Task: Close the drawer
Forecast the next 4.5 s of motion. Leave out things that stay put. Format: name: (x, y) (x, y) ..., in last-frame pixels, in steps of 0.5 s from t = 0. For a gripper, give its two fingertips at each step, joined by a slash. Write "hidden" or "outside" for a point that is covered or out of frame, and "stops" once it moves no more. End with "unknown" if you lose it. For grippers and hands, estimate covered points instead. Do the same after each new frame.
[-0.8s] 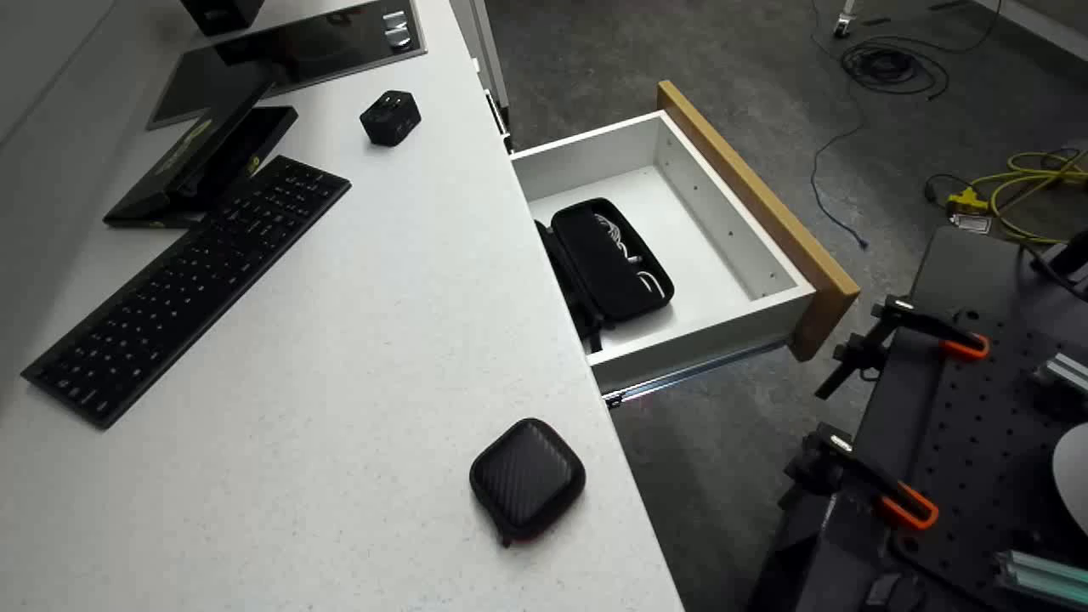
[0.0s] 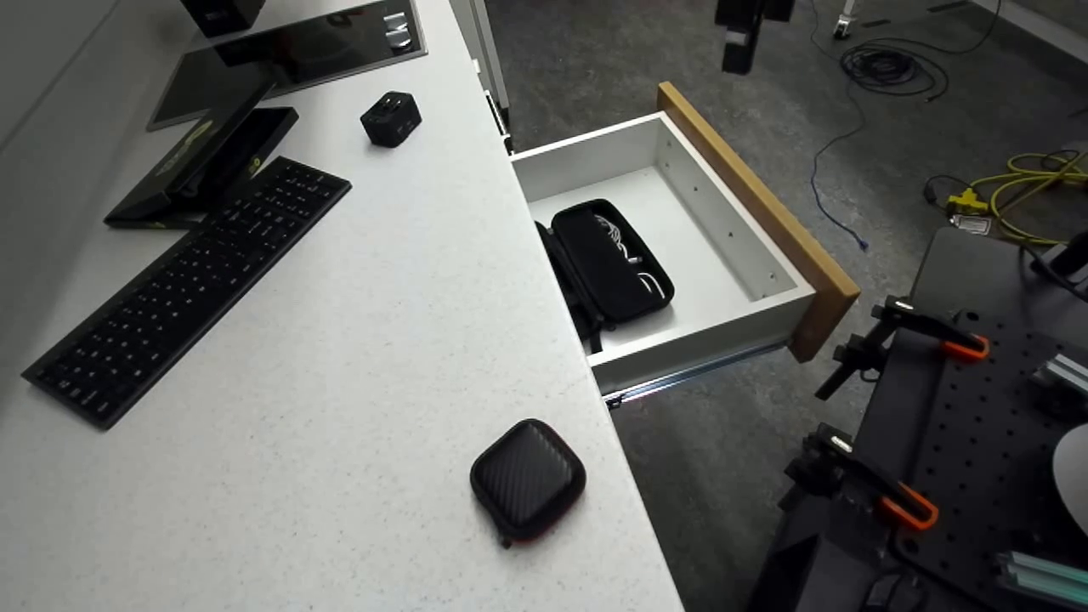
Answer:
white drawer with wooden front: (666, 248) (666, 248) (666, 248) (666, 248) (666, 248) (631, 258) (579, 273) (544, 283) (533, 287) (504, 295)
black oblong zip case: (610, 260) (610, 260) (610, 260) (610, 260) (610, 260) (573, 271) hidden hidden hidden hidden
robot gripper: (736, 71)/(779, 20) (749, 103)/(795, 58) (762, 135)/(811, 96) (775, 164)/(829, 131) (767, 173)/(824, 146) (710, 186)/(760, 181) (644, 203)/(691, 207) (611, 213)/(661, 213) (602, 217)/(652, 214) (576, 232)/(625, 222)

